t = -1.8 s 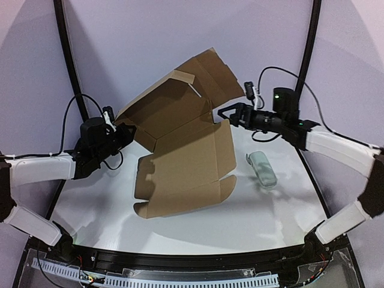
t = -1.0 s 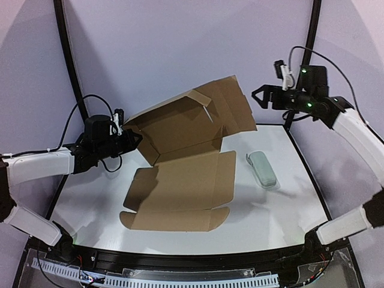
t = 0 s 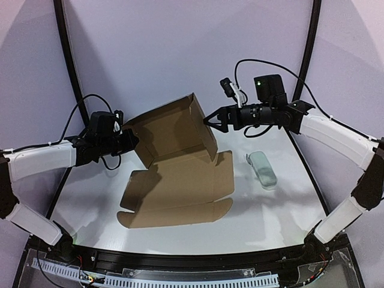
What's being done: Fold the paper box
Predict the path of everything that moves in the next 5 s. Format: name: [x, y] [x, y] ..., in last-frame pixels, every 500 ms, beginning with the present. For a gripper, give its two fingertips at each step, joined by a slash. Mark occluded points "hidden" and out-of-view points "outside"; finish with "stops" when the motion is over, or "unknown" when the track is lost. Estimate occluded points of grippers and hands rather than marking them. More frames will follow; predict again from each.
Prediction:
brown cardboard box: [176, 167] [177, 168] [179, 166] [180, 162] [181, 160] [185, 160] [183, 161] [183, 161] [185, 161] [186, 160] [183, 162]
right gripper: [203, 120]/[205, 123] [197, 131]/[198, 134] [192, 131]/[194, 134] [197, 124]/[201, 132] [199, 121]/[204, 132] [194, 130]/[200, 140] [190, 128]/[198, 139] [194, 125]/[201, 137] [193, 130]/[201, 142] [191, 129]/[198, 141] [197, 127]/[204, 140]

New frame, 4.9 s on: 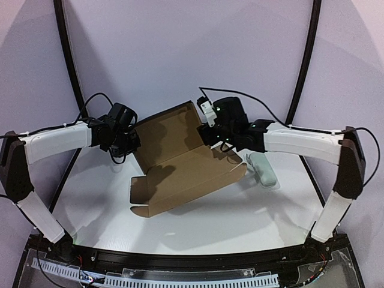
brown cardboard box: [183, 161] [181, 168] [179, 175] [181, 176] [181, 176] [182, 175] [161, 178] [138, 182] [125, 186] [132, 188] [136, 188]
left gripper: [140, 145]/[137, 148] [147, 147]/[145, 149] [154, 150]/[152, 151] [155, 152]/[152, 153] [155, 153]/[152, 154] [157, 151]/[154, 151] [151, 141]/[148, 141] [147, 146]/[145, 144] [150, 157]/[150, 153] [161, 160]/[162, 153] [173, 137]/[181, 125]
right gripper: [197, 128]/[203, 141] [198, 126]/[206, 138] [199, 124]/[208, 134] [201, 127]/[210, 139] [202, 129]/[211, 141] [203, 128]/[211, 139] [214, 114]/[218, 119] [222, 115]/[224, 118] [226, 124]/[227, 127] [228, 125]/[229, 128] [235, 128]/[240, 132]

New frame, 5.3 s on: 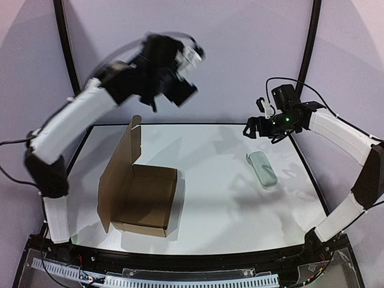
brown cardboard box: [136, 188] [136, 188] [136, 188] [136, 188] [136, 188] [136, 188] [135, 189] [134, 189] [144, 194] [148, 192] [153, 191]
pale green zip case: [262, 169] [263, 169] [264, 168] [249, 165] [178, 166] [149, 190] [147, 194] [144, 198] [146, 198] [148, 195] [154, 193]
left gripper: [181, 106]/[196, 89] [100, 111]/[98, 91] [94, 165]/[87, 149] [97, 171]/[88, 155] [101, 172]/[91, 158] [104, 169]/[93, 156] [100, 185]/[97, 163] [96, 201]/[102, 170] [117, 195]/[129, 177] [132, 185]/[142, 168] [155, 172]/[164, 155]
right gripper: [243, 133]/[253, 138] [252, 162]/[265, 159] [256, 172]/[273, 168] [243, 169]/[259, 167] [170, 168]/[188, 174] [142, 190]/[159, 197] [168, 192]/[181, 194] [193, 194]/[203, 192] [174, 193]/[179, 205] [180, 190]/[183, 203] [197, 186]/[198, 201]

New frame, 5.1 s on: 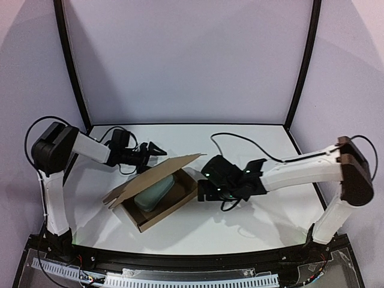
brown cardboard box: [154, 191] [155, 192] [157, 194] [156, 194] [157, 193] [166, 175] [179, 158] [184, 162] [184, 166] [184, 163] [184, 160]
pale green zip case: [154, 193] [155, 193] [157, 193] [157, 193] [158, 192] [166, 179] [181, 166] [187, 164] stops
left gripper: [157, 170]/[167, 154] [128, 135]/[128, 119] [99, 110]/[91, 95] [69, 161]/[61, 145] [78, 157]/[71, 139] [92, 147]/[85, 130] [108, 144]/[109, 133] [122, 150]/[129, 143] [124, 157]/[131, 150] [120, 158]/[126, 152] [115, 158]/[120, 152]
right gripper: [199, 186]/[200, 200] [214, 166]/[206, 191] [223, 147]/[210, 182] [194, 144]/[190, 175] [187, 153]/[186, 165] [196, 147]/[198, 151] [208, 133]/[210, 137] [211, 139]/[212, 149] [228, 149]/[225, 167] [230, 148]/[226, 161] [226, 144]/[222, 149]

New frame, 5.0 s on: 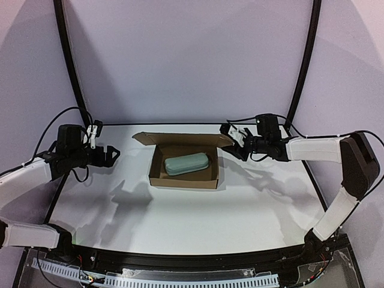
brown cardboard box: [184, 160] [185, 155] [186, 153] [186, 151] [186, 148] [185, 144] [185, 143] [189, 144] [190, 144] [191, 145] [191, 148]
left gripper: [115, 158]/[120, 152] [124, 162]/[131, 157] [133, 149]/[141, 145] [142, 137]/[146, 134] [146, 132]/[147, 130] [148, 128]/[150, 127] [150, 128]/[151, 126] [155, 130]/[156, 128] [156, 130]/[157, 128] [157, 130]/[158, 128] [157, 137]/[158, 135]
right gripper: [226, 143]/[221, 148] [226, 135]/[224, 137] [226, 132]/[225, 134] [226, 130]/[224, 132] [225, 128]/[224, 130] [222, 125]/[221, 127] [218, 124]/[218, 126] [217, 124]/[217, 127] [215, 127]/[215, 130] [215, 129]/[215, 131] [217, 134]/[217, 136]

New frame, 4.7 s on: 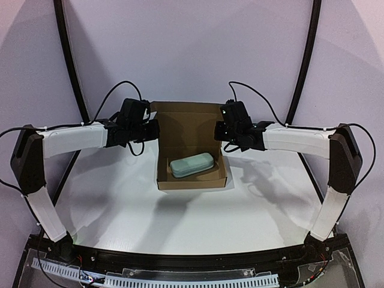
brown cardboard box: [191, 146] [190, 150] [191, 155] [191, 161] [191, 166] [189, 165] [188, 164] [187, 166] [186, 169] stops
left gripper: [158, 131]/[159, 129] [157, 142]/[158, 140] [157, 151]/[158, 149] [157, 163]/[158, 161] [157, 170]/[157, 167] [157, 172]/[147, 168] [129, 128]/[113, 123] [135, 114]/[124, 105] [151, 131]/[144, 118] [158, 143]/[154, 128] [157, 147]/[154, 132]
right gripper: [215, 130]/[215, 132] [218, 138]/[218, 140] [220, 146]/[220, 149] [224, 154]/[224, 156] [223, 159]/[223, 161] [222, 160]/[222, 162] [221, 160]/[221, 162] [220, 162]/[220, 164] [216, 167]/[218, 169] [209, 171]/[219, 172] [215, 178]/[228, 179]

